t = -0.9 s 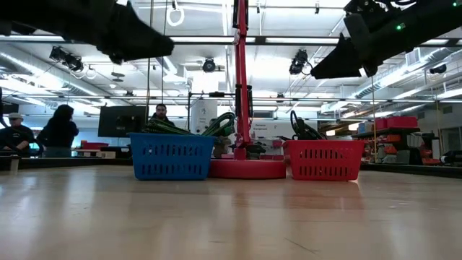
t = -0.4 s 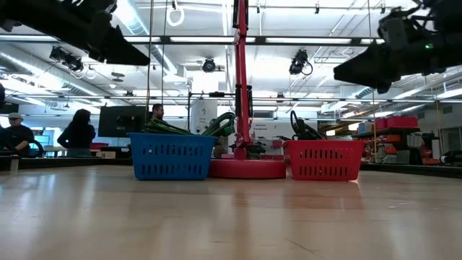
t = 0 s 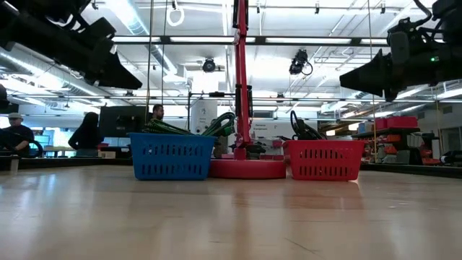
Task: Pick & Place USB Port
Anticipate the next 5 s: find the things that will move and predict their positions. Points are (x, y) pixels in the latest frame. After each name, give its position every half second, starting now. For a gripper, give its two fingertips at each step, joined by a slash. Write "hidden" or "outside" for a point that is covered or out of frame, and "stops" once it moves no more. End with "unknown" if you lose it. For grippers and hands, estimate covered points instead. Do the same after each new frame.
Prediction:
robot's left gripper: (138, 85)/(141, 83) (136, 85)/(139, 83) (126, 65)/(128, 58) (126, 61)/(128, 53) (126, 61)/(128, 53) (127, 61)/(128, 54) (128, 68)/(128, 59) (121, 66)/(113, 56) stops
robot's right gripper: (340, 78)/(341, 83) (340, 77)/(341, 82) (355, 44)/(355, 52) (368, 31)/(368, 41) (363, 33)/(364, 42) (382, 53)/(370, 61) (373, 57)/(364, 66) stops

